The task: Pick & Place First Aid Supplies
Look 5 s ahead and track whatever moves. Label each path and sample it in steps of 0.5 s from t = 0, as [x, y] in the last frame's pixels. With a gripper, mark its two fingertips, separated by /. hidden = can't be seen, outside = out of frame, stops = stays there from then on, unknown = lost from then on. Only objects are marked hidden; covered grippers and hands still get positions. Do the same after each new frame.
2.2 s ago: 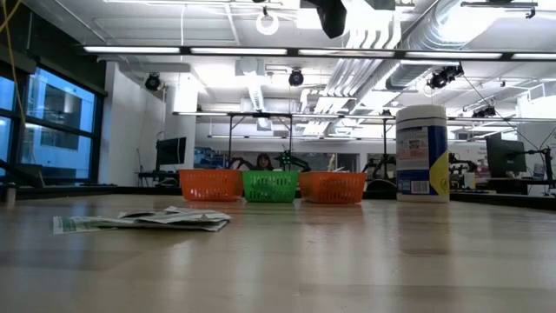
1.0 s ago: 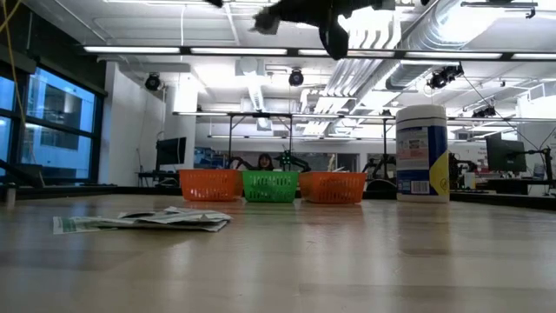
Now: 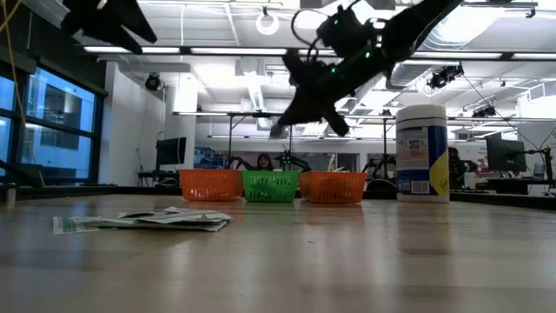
small white sachet: [278, 131] [275, 165] hidden hidden hidden hidden hidden hidden hidden hidden hidden
robot's left gripper: [145, 47]/[158, 37] [134, 70]/[145, 58] [131, 62]/[140, 49] [131, 64]/[139, 51] [133, 87]/[136, 76] [115, 141]/[127, 126] [113, 193]/[133, 177] [106, 222]/[129, 209] [114, 221]/[139, 206] [125, 219]/[149, 204] [129, 233]/[154, 223]
robot's right gripper: [278, 121]/[278, 121] [277, 155]/[277, 155] [275, 152]/[280, 157] [274, 132]/[281, 140] [286, 98]/[292, 106] [313, 51]/[316, 61] [329, 12]/[331, 24] [332, 6]/[333, 19] stops

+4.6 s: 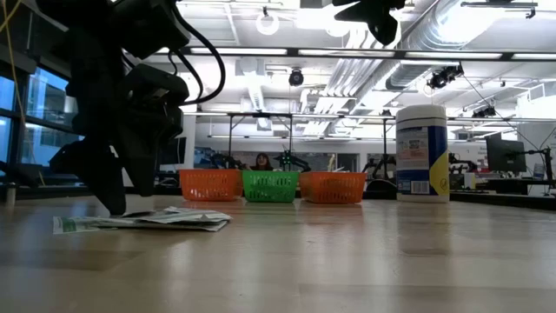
small wrapped bandage: [138, 214] [137, 212] [137, 212] [124, 215] [118, 215] [123, 205] [134, 183] [176, 150] [204, 139] [206, 156] [210, 158]
robot's left gripper: [126, 219]/[150, 204] [127, 234]/[151, 225] [119, 240]/[138, 236] [115, 242]/[117, 242] [117, 222]/[117, 222] [118, 207]/[118, 207] [136, 181]/[136, 181] [181, 149]/[181, 149] [208, 137]/[208, 137] [203, 154]/[203, 154] [207, 155]/[207, 155]
robot's right gripper: [332, 5]/[333, 17] [333, 8]/[334, 20] [336, 14]/[337, 26] [336, 15]/[337, 27] [338, 15]/[339, 27] [338, 16]/[339, 28] [338, 18]/[339, 30] [341, 31]/[342, 42] [340, 36]/[343, 46] [341, 43]/[345, 51] [341, 44]/[345, 52]

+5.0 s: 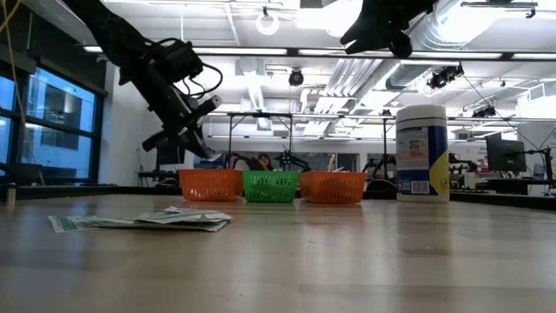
robot's left gripper: [207, 155]/[207, 155] [204, 157]/[209, 154] [206, 138]/[217, 132] [182, 132]/[193, 124] [137, 122]/[147, 113] [85, 121]/[86, 111] [74, 115]/[69, 104] [74, 112]/[68, 99] [77, 111]/[71, 98] [76, 114]/[71, 102] [65, 118]/[58, 107]
robot's right gripper: [341, 44]/[345, 52] [340, 41]/[344, 50] [342, 40]/[345, 50] [347, 29]/[347, 41] [316, 23]/[315, 39] [247, 46]/[252, 63] [237, 53]/[243, 72] [236, 53]/[243, 71] [236, 50]/[242, 69] [198, 53]/[213, 80] [212, 188]/[223, 194]

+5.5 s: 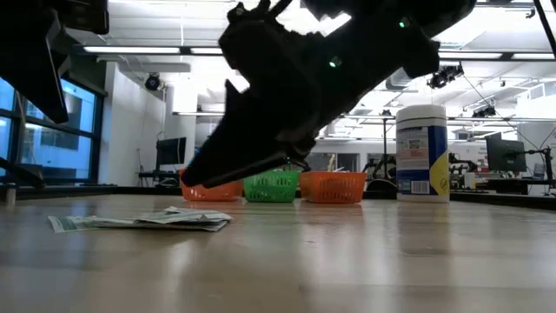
white wipe packet: [178, 218] [166, 220] [162, 222] [162, 223] [162, 224] [154, 224] [158, 224] [196, 229] [251, 236] [339, 233] [373, 230]
white wipe packet: [202, 216] [189, 216] [189, 217] [198, 219] [198, 219] [190, 219] [196, 219] [218, 220] [242, 221] [301, 218] [327, 217]
white wipe packet: [187, 224] [173, 225] [165, 226] [160, 229] [160, 229] [152, 228] [152, 229] [188, 235] [240, 244] [341, 240] [382, 237]
long green-and-white wrapped bandage: [127, 224] [122, 224] [114, 226] [105, 228] [105, 228] [98, 227] [94, 227] [100, 228] [110, 229] stops
white printed sachet: [189, 213] [176, 214] [169, 215] [167, 217] [167, 217] [162, 217] stops
robot's left gripper: [65, 118]/[58, 106] [58, 118]/[50, 107] [57, 120]/[49, 109] [57, 121]/[48, 110] [55, 121]/[45, 111] [47, 122]/[35, 111] [43, 123]/[30, 113] stops
robot's right gripper: [191, 182]/[207, 184] [188, 240]/[206, 237] [218, 266]/[221, 264] [207, 216]/[217, 218] [205, 196]/[213, 194] [209, 244]/[215, 233] [233, 263]/[237, 258] [253, 273]/[252, 269] [319, 287]/[287, 269] [393, 232]/[356, 225] [419, 250]/[379, 240]

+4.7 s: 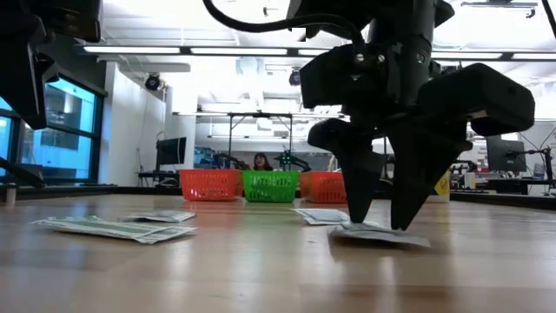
white wipe packet: [372, 230] [374, 230] [371, 221] [361, 185] [347, 140] [335, 146] [327, 153] [326, 154] [321, 154] [321, 172] hidden
white wipe packet: [325, 217] [328, 217] [335, 218] [348, 218] [362, 217] stops
white wipe packet: [381, 237] [382, 237] [397, 237] [400, 234] [398, 230] stops
robot's left gripper: [42, 124]/[32, 114] [42, 124]/[32, 113] [42, 124]/[33, 113] [42, 124]/[32, 113] [45, 123]/[36, 112] [54, 121]/[48, 111] [62, 120]/[64, 109] [70, 119]/[76, 108] [79, 117]/[88, 106] [82, 117]/[93, 105] [81, 117]/[93, 105]
robot's right gripper: [408, 234]/[370, 227] [416, 256]/[383, 248] [402, 254]/[398, 253] [383, 183]/[383, 183] [356, 137]/[356, 137] [337, 148]/[337, 148] [336, 154]/[336, 154] [336, 156]/[336, 156] [329, 153]/[329, 153] [330, 173]/[330, 173] [330, 175]/[330, 175]

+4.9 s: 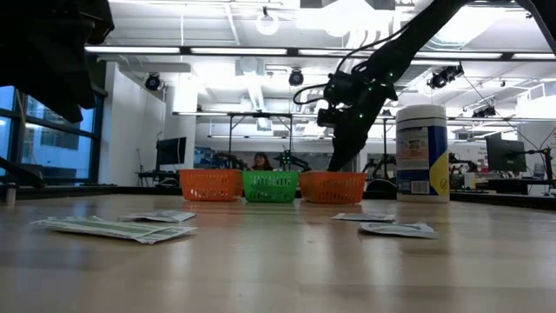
white wipe packet: [363, 217] [363, 217] [363, 217] [363, 217] [363, 217] [363, 217] [363, 217] [360, 217] [349, 216] [348, 213] [363, 210]
robot's left gripper: [81, 117]/[93, 105] [81, 117]/[93, 105] [81, 117]/[93, 105] [81, 117]/[91, 105] [72, 119]/[77, 108] [62, 120]/[63, 109] [63, 117]/[59, 105] [53, 119]/[47, 106] [51, 119]/[45, 106] [52, 119]/[47, 106] [70, 115]/[68, 102]
robot's right gripper: [329, 175]/[330, 175] [331, 159]/[332, 160] [338, 142]/[338, 145] [344, 136]/[345, 140] [349, 126]/[351, 138] [377, 142]/[372, 155] [385, 177]/[376, 183] [375, 204]/[360, 200] [387, 253]/[370, 243] [376, 247]/[372, 245] [363, 215]/[363, 215]

